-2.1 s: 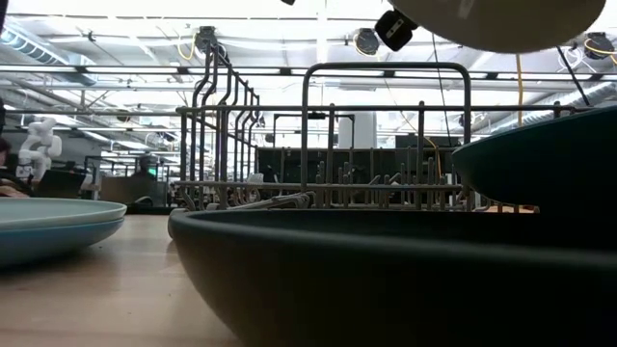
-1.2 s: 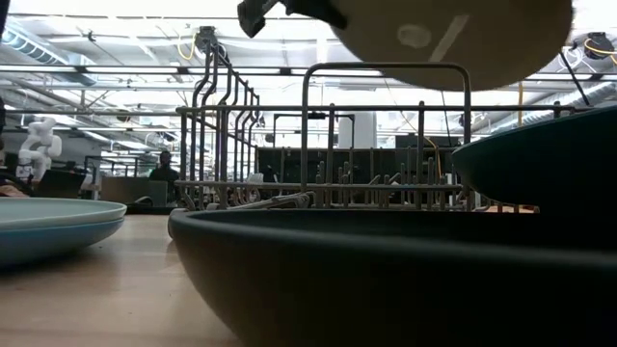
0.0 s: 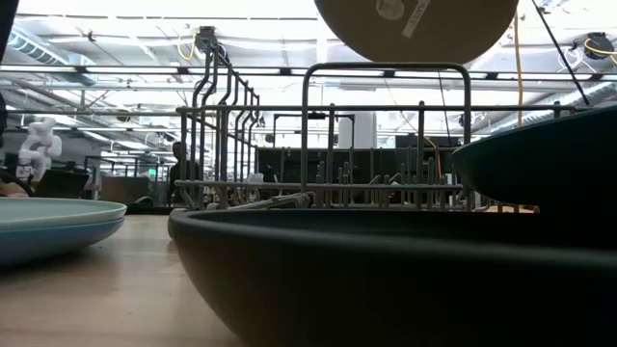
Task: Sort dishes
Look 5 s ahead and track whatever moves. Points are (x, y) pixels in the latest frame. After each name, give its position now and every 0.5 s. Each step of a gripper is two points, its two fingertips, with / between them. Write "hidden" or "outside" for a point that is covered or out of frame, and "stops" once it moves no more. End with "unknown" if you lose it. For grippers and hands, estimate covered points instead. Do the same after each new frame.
white plate: (416, 12) (414, 14) (411, 17) (411, 21) (409, 31) (405, 34) (400, 32) (387, 32) (347, 20) (283, 11) (260, 6)
robot's left gripper: outside outside (327, 8)/(326, 9) (331, 2)/(330, 3) outside/(323, 1) outside outside outside outside outside outside

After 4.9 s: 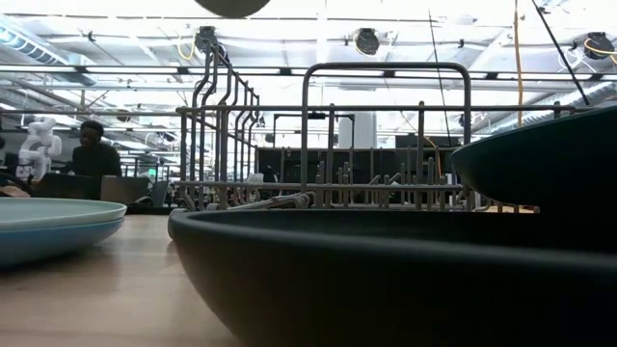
white plate: (232, 5) (410, 21) (410, 17) (410, 13) (420, 22) (430, 30) (436, 36) (439, 39) (441, 40) (445, 40) (435, 33)
robot's left gripper: outside outside outside outside outside outside outside outside outside outside (349, 5)/(347, 6)

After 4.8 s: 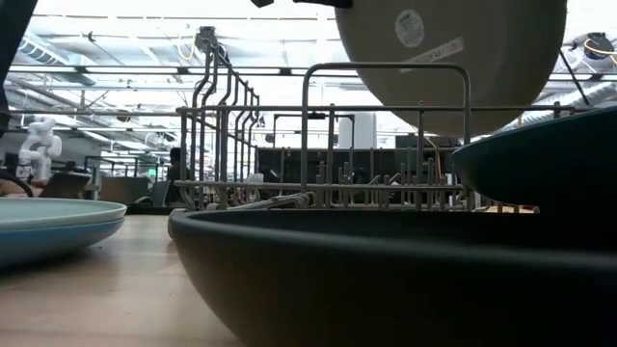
white plate: (451, 40) (412, 23) (374, 15) (376, 50) (382, 76) (407, 68) (440, 43) (445, 32) (442, 43) (441, 47) (468, 66)
robot's left gripper: outside/(355, 2) outside outside outside (322, 42)/(321, 42) (333, 37)/(332, 38) (362, 18)/(361, 18) outside outside outside outside

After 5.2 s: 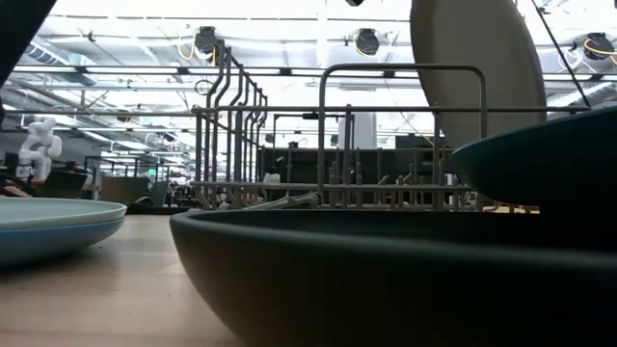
white plate: (478, 73) (485, 82) (492, 92) (513, 95) (524, 98) stops
grey wire dish rack: (389, 154) (402, 154) (414, 154) stops
robot's left gripper: outside (479, 2)/(480, 0) (492, 4)/outside outside outside outside outside outside outside outside (68, 24)/(68, 24)

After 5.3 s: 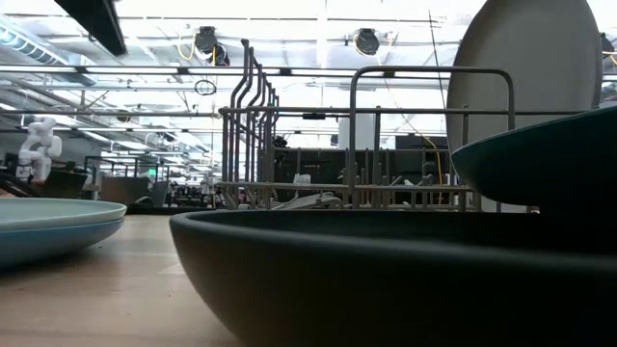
pale green plate: (29, 218) (29, 218) (29, 218) (32, 218) (46, 216) (60, 215) (70, 213) (71, 213) (71, 213) (75, 213) (79, 212)
blue plate: (29, 239) (29, 239) (29, 239) (32, 238) (46, 235) (60, 232) (70, 229) (71, 228) (71, 228) (75, 228) (79, 227)
robot's left gripper: (123, 59)/(119, 56) (112, 129)/(71, 121) (80, 184)/(43, 178) (61, 211)/(20, 207) (68, 213)/(27, 211) (105, 218)/(83, 227) (140, 183)/(135, 191) (75, 119)/(52, 105) outside outside outside

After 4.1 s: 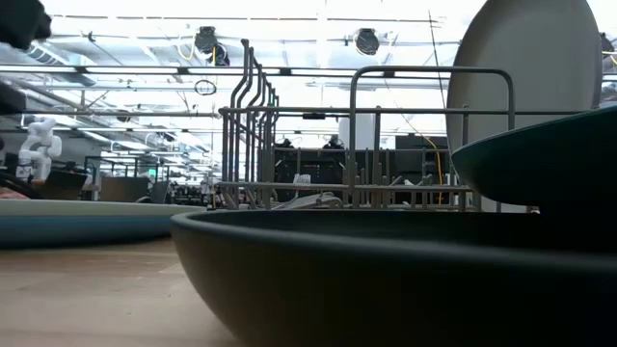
white plate: (524, 98) (524, 98) (524, 98) (524, 98) (528, 98) (531, 97) (534, 96) stops
grey wire dish rack: (412, 154) (412, 154) (412, 154) (412, 154) (417, 154) (423, 154) (428, 154) (428, 154) (429, 154) (432, 154) (434, 154)
pale green plate: (71, 213) (76, 213) (80, 212) (85, 212) (89, 212) (94, 213) (98, 213) (85, 210) (93, 186) (99, 142) hidden
blue plate: (71, 228) (76, 228) (80, 227) (85, 227) (89, 228) (94, 229) (98, 230) (85, 226) (95, 190) (103, 143) (104, 111)
robot's left gripper: outside outside outside outside (33, 120)/(32, 120) (30, 134)/outside outside outside outside (25, 68)/(25, 67) outside

